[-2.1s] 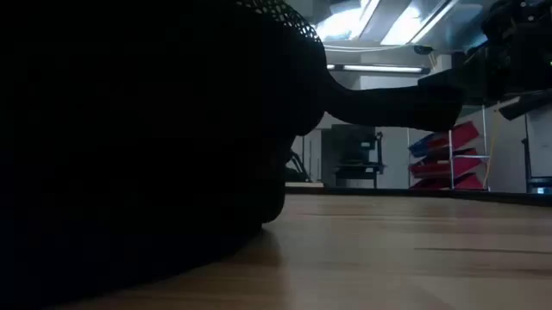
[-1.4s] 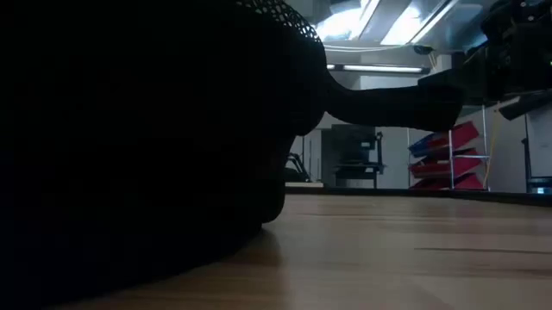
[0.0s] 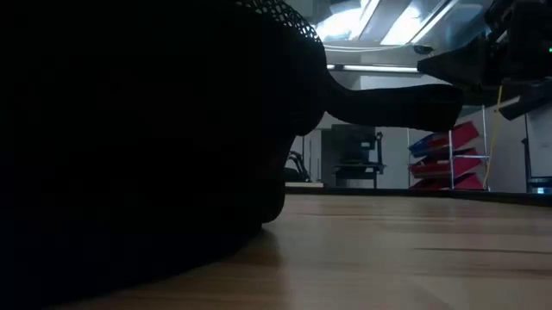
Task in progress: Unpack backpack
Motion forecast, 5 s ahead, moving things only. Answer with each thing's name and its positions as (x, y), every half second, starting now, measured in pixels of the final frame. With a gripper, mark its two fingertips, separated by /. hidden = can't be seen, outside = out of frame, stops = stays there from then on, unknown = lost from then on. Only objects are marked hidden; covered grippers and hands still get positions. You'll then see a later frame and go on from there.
black backpack: (151, 142) (151, 142) (151, 142) (151, 142) (151, 142) (151, 142) (151, 142) (158, 144) (166, 146) (211, 149) (226, 152)
robot's left gripper: (126, 56)/(126, 56) (128, 56)/(128, 56) (131, 55)/(131, 55) outside outside outside outside stops
robot's right gripper: (418, 56)/(418, 57) (419, 65)/(418, 66) (419, 66)/(418, 66) (419, 66)/(418, 66) (419, 66)/(418, 66) (419, 74)/(419, 75) (419, 74)/(419, 74) (420, 79)/(419, 79) (420, 83)/(420, 83) (421, 87)/(420, 87) (421, 90)/(421, 90)

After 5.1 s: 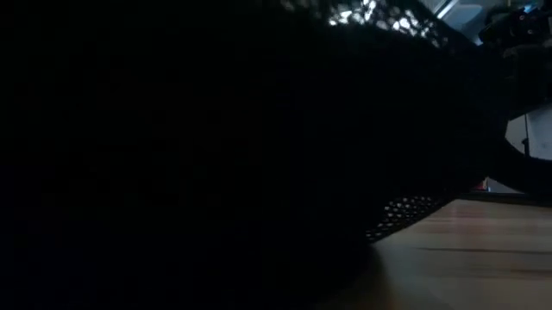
black backpack: (229, 152) (205, 162) (258, 159) (302, 155) (298, 155) (292, 157) (288, 156) (290, 151) (297, 141) (304, 128) (321, 131)
robot's left gripper: outside (142, 99)/(141, 98) (317, 47)/(317, 47) (318, 49)/(318, 49) (319, 45)/(319, 45) (318, 51)/(318, 51) (320, 55)/(320, 55) (322, 54)/(329, 40) (327, 40)/(344, 8) (326, 46)/(340, 21) (298, 61)/(313, 35)
robot's right gripper: (421, 90)/(421, 90) (421, 89)/(421, 89) (418, 70)/(418, 70) (455, 87)/(432, 87) (416, 143)/(401, 126) (378, 177)/(361, 161) (375, 181)/(374, 181) (373, 129)/(373, 129) (385, 99)/(385, 99) (388, 62)/(388, 62) (392, 64)/(392, 64)

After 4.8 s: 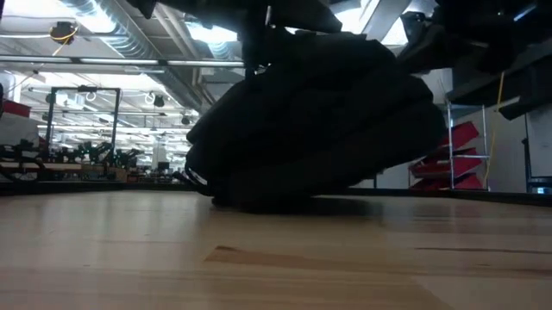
black backpack: (309, 122) (338, 144) (362, 161) (362, 161) (362, 161) (363, 161) (366, 163) (368, 164) (368, 164) (368, 164) (355, 161)
robot's left gripper: (322, 51)/(337, 26) (263, 49)/(273, 18) (242, 48)/(247, 23) (185, 127)/(189, 103) (176, 145)/(183, 122) (179, 139)/(185, 115) stops
robot's right gripper: (390, 62)/(390, 62) (395, 48)/(395, 48) outside (408, 64)/(407, 65) (401, 110)/(418, 117) (399, 147)/(419, 150) (398, 170)/(407, 170) (391, 133)/(391, 133) (409, 127)/(412, 127) (402, 161)/(418, 164) (378, 171)/(390, 187)

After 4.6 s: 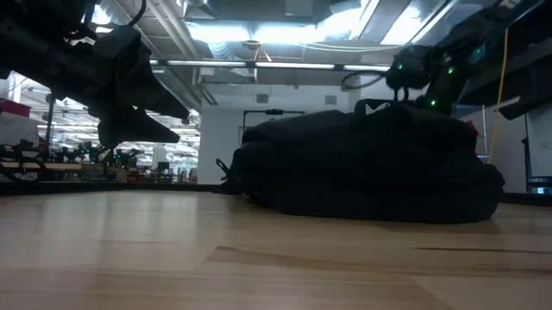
black backpack: (368, 164) (352, 161) (336, 157) (319, 153) (365, 137) (410, 121) (413, 112) (388, 109) (386, 119) (383, 129) (379, 137)
robot's right gripper: (399, 166)/(414, 171) (374, 168)/(384, 184) (362, 156)/(362, 156) (364, 116)/(364, 116) (390, 68)/(390, 68) (392, 19)/(392, 19) (368, 31)/(368, 31) (308, 33)/(308, 33) (266, 60)/(266, 60) (238, 115)/(238, 115) (218, 111)/(223, 113)

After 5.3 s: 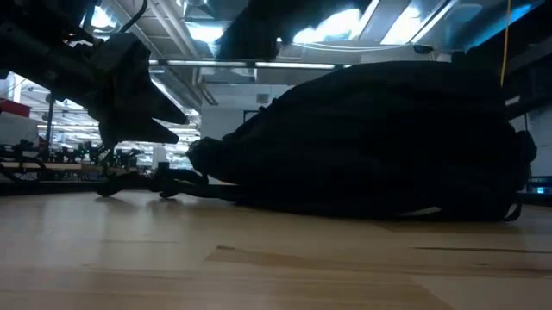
black backpack: (377, 144) (377, 145) (377, 146) (377, 146) (377, 146) (377, 146) (377, 146) (343, 145) (323, 145) stops
robot's left gripper: (179, 139)/(185, 121) (188, 85)/(178, 66) (173, 101)/(158, 80) (166, 70)/(148, 46) (153, 36)/(133, 10) (166, 28)/outside (236, 24)/outside (302, 42)/(310, 18) (308, 44)/(317, 12) (360, 73)/(379, 56) (373, 80)/(394, 62)
robot's right gripper: (216, 38)/(216, 53) outside outside/(359, 4) outside/(400, 12) outside (422, 63)/(420, 76) (456, 116)/(454, 133) (439, 116)/(435, 135) (393, 73)/(392, 74) (412, 119)/(408, 124) (431, 152)/(427, 152)

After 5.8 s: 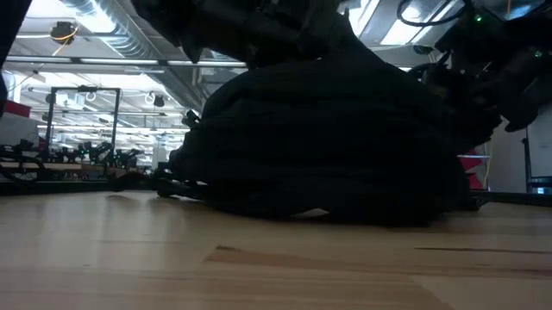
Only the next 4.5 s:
black backpack: (323, 145) (323, 145) (323, 145) (320, 141) (315, 135) (316, 138) (320, 143) (323, 143) (317, 146) (309, 143)
robot's left gripper: (370, 91)/(389, 75) (369, 95)/(388, 78) (369, 95)/(388, 78) (368, 95)/(387, 79) (368, 94)/(384, 86) (367, 148)/(381, 149) (354, 157)/(369, 158) (347, 159)/(362, 159) stops
robot's right gripper: (426, 157)/(423, 158) (433, 164)/(430, 165) (440, 165)/(439, 165) (448, 144)/(448, 144) (458, 119)/(458, 119) (456, 119)/(456, 119) (468, 128)/(468, 128) (497, 64)/(497, 64) (424, 90)/(424, 90) (345, 23)/(345, 23)

